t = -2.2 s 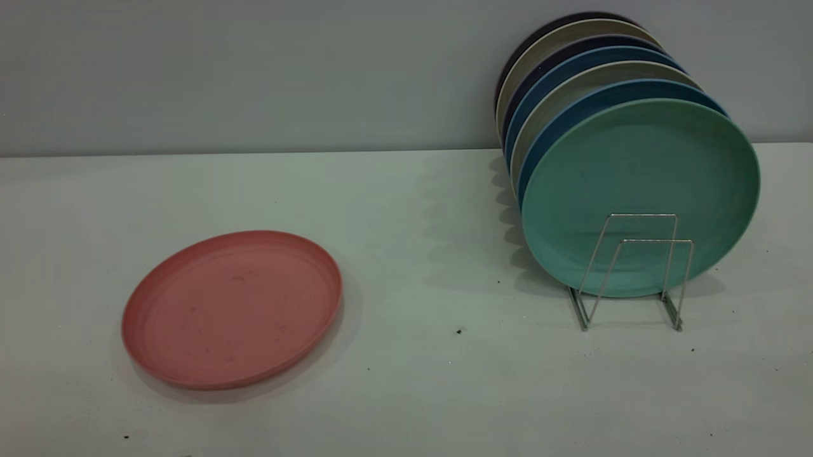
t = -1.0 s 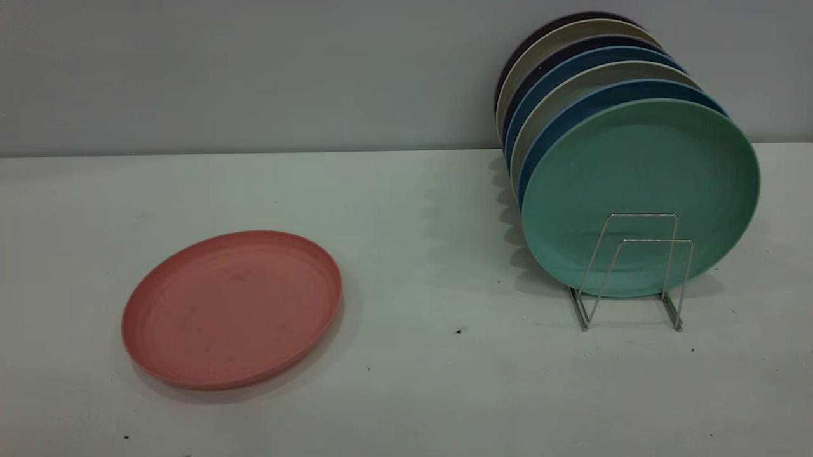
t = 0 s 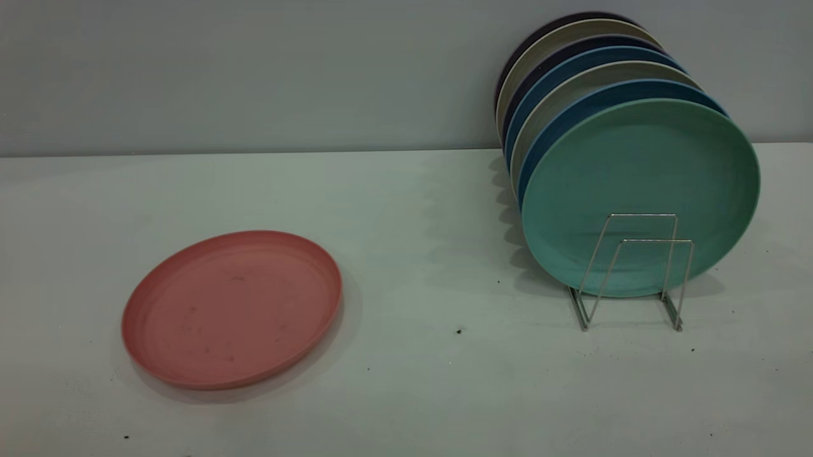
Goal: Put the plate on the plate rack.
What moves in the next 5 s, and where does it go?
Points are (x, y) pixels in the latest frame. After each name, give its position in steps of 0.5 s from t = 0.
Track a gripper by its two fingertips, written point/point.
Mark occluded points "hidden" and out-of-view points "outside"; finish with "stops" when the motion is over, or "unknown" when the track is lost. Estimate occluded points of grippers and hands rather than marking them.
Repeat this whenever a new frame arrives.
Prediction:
pink plate: (232, 310) (232, 310) (232, 310) (232, 310) (232, 310) (232, 310) (241, 314) (252, 318) (251, 225) (298, 235) (356, 254)
robot's left gripper: outside outside outside outside/(22, 226) (91, 304)/(131, 288) (102, 356)/(142, 338) (137, 342)/(167, 325) (152, 348)/(160, 344) (147, 220)/(149, 219) (158, 200)/(159, 200) (251, 212)/(252, 212)
robot's right gripper: outside outside outside outside outside outside outside outside outside (707, 158)/(736, 177) (641, 162)/(667, 183)

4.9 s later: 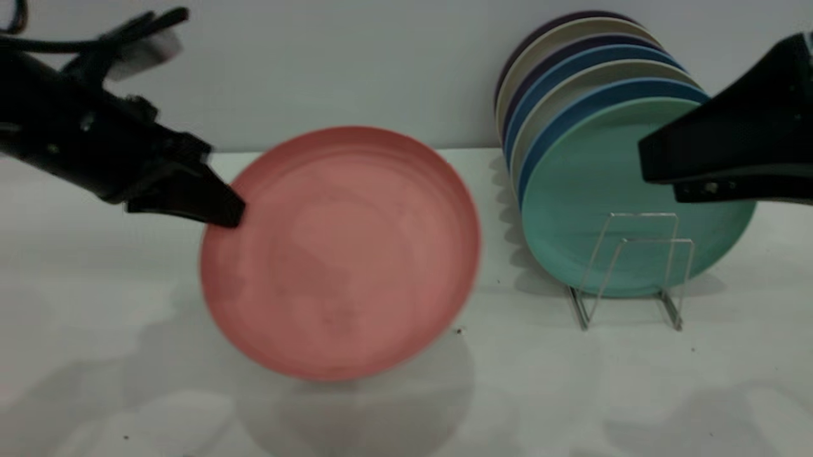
pink plate: (340, 254) (438, 254) (518, 261) (578, 265) (677, 237) (747, 143) (738, 111) (686, 108) (670, 149) (656, 192) (647, 219)
robot's left gripper: (237, 212)/(238, 212) (324, 214)/(325, 214) (392, 223)/(393, 223) (411, 201)/(416, 199) (274, 186)/(302, 162) (245, 198)/(273, 178) (240, 199)/(269, 181) (240, 199)/(269, 181) (239, 199)/(268, 181) (239, 199)/(268, 181) (232, 199)/(263, 181)
robot's right gripper: (646, 161)/(673, 182) (618, 186)/(643, 207) (602, 215)/(628, 236) (609, 230)/(615, 235) (727, 207)/(735, 207) (792, 96)/(795, 86) (758, 47)/(759, 36) (699, 60)/(700, 49) (689, 113)/(690, 103) (687, 135)/(689, 110) (679, 73)/(692, 49)

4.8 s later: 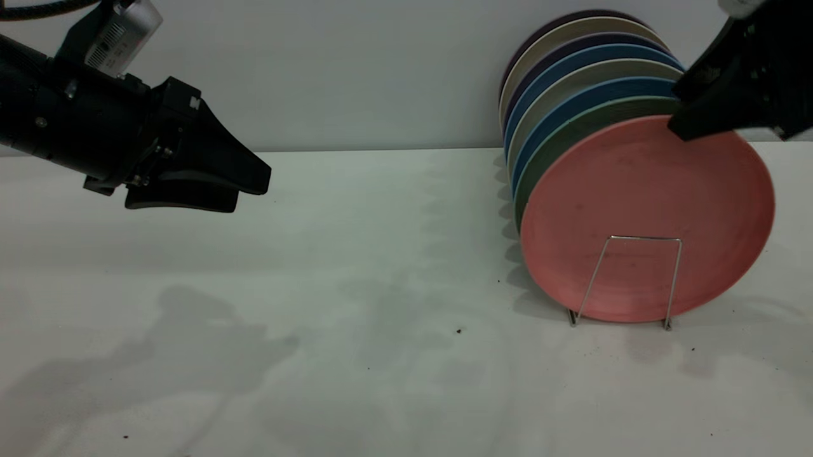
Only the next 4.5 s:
robot's left gripper: (236, 199)/(266, 181) (178, 231)/(214, 215) outside outside outside outside outside outside outside outside
robot's right gripper: (678, 128)/(682, 97) (704, 90)/(733, 101) outside outside outside outside outside outside outside outside

